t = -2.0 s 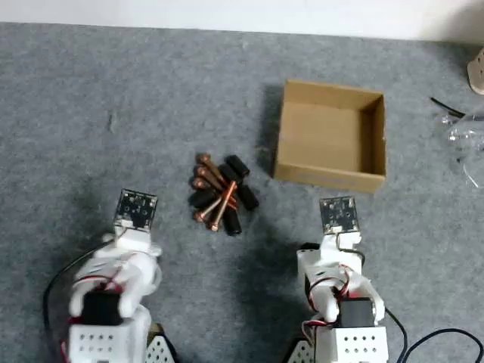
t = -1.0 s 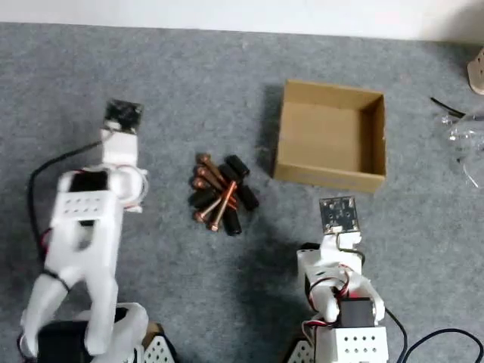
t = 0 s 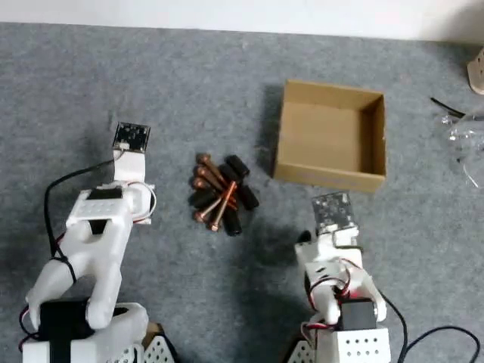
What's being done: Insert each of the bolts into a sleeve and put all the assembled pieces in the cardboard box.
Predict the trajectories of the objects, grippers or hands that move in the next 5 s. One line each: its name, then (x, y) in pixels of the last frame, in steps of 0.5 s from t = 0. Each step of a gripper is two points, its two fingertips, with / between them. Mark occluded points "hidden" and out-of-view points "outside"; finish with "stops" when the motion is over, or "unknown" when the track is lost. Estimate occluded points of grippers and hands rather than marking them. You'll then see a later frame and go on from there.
black sleeve: (247, 197) (247, 197) (247, 197) hidden hidden hidden hidden hidden (275, 190) (280, 203) (282, 211)
left gripper: (124, 206)/(131, 207) (123, 204)/(130, 206) (123, 204)/(130, 206) (123, 204)/(130, 206) (123, 204)/(130, 206) (123, 204)/(130, 206) (123, 204)/(130, 206) (123, 204)/(130, 206) (123, 204)/(130, 206) (138, 205)/(145, 207) (170, 204)/(178, 208)
right gripper: (306, 231)/(316, 231) (277, 218)/(295, 213) (271, 202)/(285, 197) (237, 196)/(257, 186) (236, 206)/(256, 194) (240, 197)/(261, 188) (239, 199)/(258, 190) (245, 199)/(260, 191) (261, 191)/(275, 185) (272, 201)/(287, 197) (275, 210)/(290, 206)

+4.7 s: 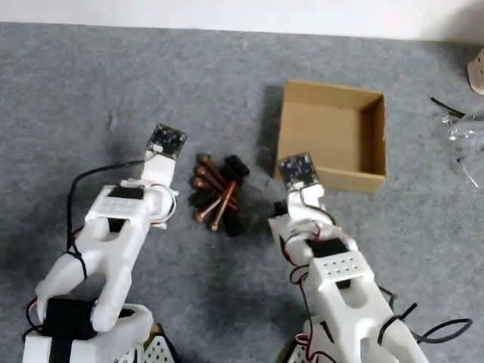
black sleeve: (283, 213) (282, 210) (282, 210) (282, 210) (282, 210) (282, 210) (287, 206) stops
copper bolt: (213, 206) (213, 206) hidden hidden hidden hidden hidden hidden (141, 227) (145, 202) (147, 204)
copper bolt: (223, 206) (223, 206) (223, 206) (223, 206) (241, 197) (244, 195) stops
black sleeve: (203, 197) hidden hidden hidden hidden hidden hidden hidden (211, 209) stops
black sleeve: (231, 222) (231, 222) (231, 222) (231, 222) (237, 222) (240, 222) stops
left gripper: (148, 206)/(155, 208) (185, 203)/(194, 209) (194, 212)/(207, 222) (196, 206)/(210, 219) (201, 200)/(216, 213) (206, 203)/(213, 210) (202, 199)/(209, 207) (180, 203)/(185, 212) (127, 224)/(129, 234) (132, 198)/(139, 213) (123, 164)/(136, 174)
right gripper: (275, 211)/(290, 206) (275, 209)/(290, 205) (275, 209)/(290, 205) (275, 209)/(290, 205) (275, 209)/(290, 205) (275, 209)/(290, 205) (279, 205)/(294, 201) stops

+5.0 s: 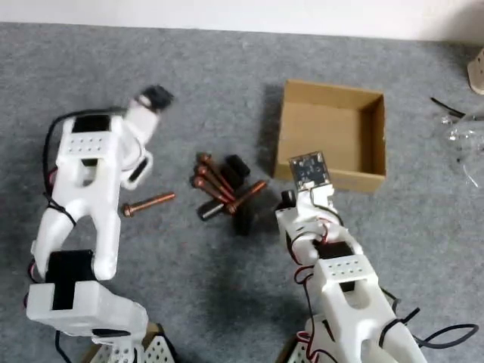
black sleeve: (290, 203) (290, 203) (290, 203) (290, 203) (290, 203) (291, 207) (273, 211) (245, 215) (236, 220) stops
copper bolt: (147, 204) (147, 204) (147, 204) (148, 202) (146, 207) (159, 197) (168, 192) (170, 189) (182, 179) (206, 186) (211, 195)
left gripper: (123, 164)/(136, 174) (117, 186)/(131, 180) (122, 208)/(139, 195) (126, 216)/(142, 199) (133, 211)/(141, 201) (148, 194)/(156, 187) (159, 186)/(168, 180) (162, 182)/(172, 175) (174, 172)/(185, 166) (197, 178)/(209, 173) (201, 187)/(213, 181)
right gripper: (281, 203)/(297, 199) (281, 203)/(297, 199) (281, 203)/(297, 199) (281, 203)/(297, 199) (281, 203)/(297, 199) (282, 208)/(298, 203) (263, 211)/(279, 204) (234, 213)/(249, 204) (225, 218)/(240, 209) stops

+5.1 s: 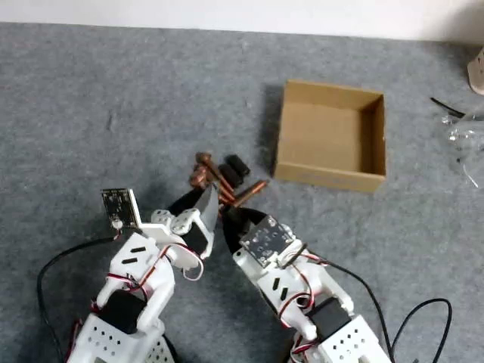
black sleeve: (237, 219) (238, 219) (237, 219) (235, 220) (236, 220) (241, 216) (252, 209) (268, 200) (273, 197) (277, 196) (284, 194)
copper bolt: (213, 197) (206, 191) (216, 191) (221, 204) (229, 213) (241, 218) (253, 212) (269, 204) (275, 202) (279, 200) (285, 199)
left gripper: (202, 188)/(214, 182) (196, 180)/(207, 175) (206, 183)/(219, 178) (211, 195)/(222, 190) (203, 196)/(227, 188) (178, 188)/(223, 172) (152, 181)/(178, 167) (142, 191)/(148, 192) (111, 207)/(118, 207) stops
right gripper: (225, 216)/(240, 208) (227, 216)/(242, 207) (226, 216)/(241, 208) (225, 218)/(239, 209) (226, 218)/(240, 209) (230, 214)/(245, 206) (242, 207)/(257, 199) (258, 198)/(274, 191) (263, 196)/(280, 189) (267, 194)/(284, 188) (274, 192)/(291, 186)

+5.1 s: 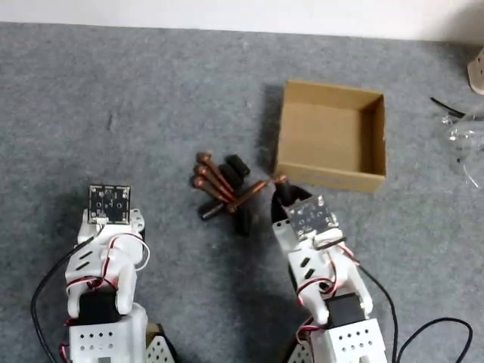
black sleeve: (285, 194) (294, 179) (304, 165) (316, 133) (326, 104) hidden hidden hidden hidden hidden (289, 147)
copper bolt: (287, 198) (296, 183) (304, 168) (317, 135) (327, 107) hidden hidden hidden hidden hidden (290, 150)
right gripper: (275, 192)/(292, 186) (285, 177)/(302, 172) (294, 162)/(311, 157) (306, 131)/(324, 126) (317, 107)/(334, 103) (321, 106)/(338, 103) (319, 121)/(338, 118) (316, 136)/(337, 132) (299, 142)/(321, 136) (272, 141)/(294, 132) (229, 169)/(249, 157)

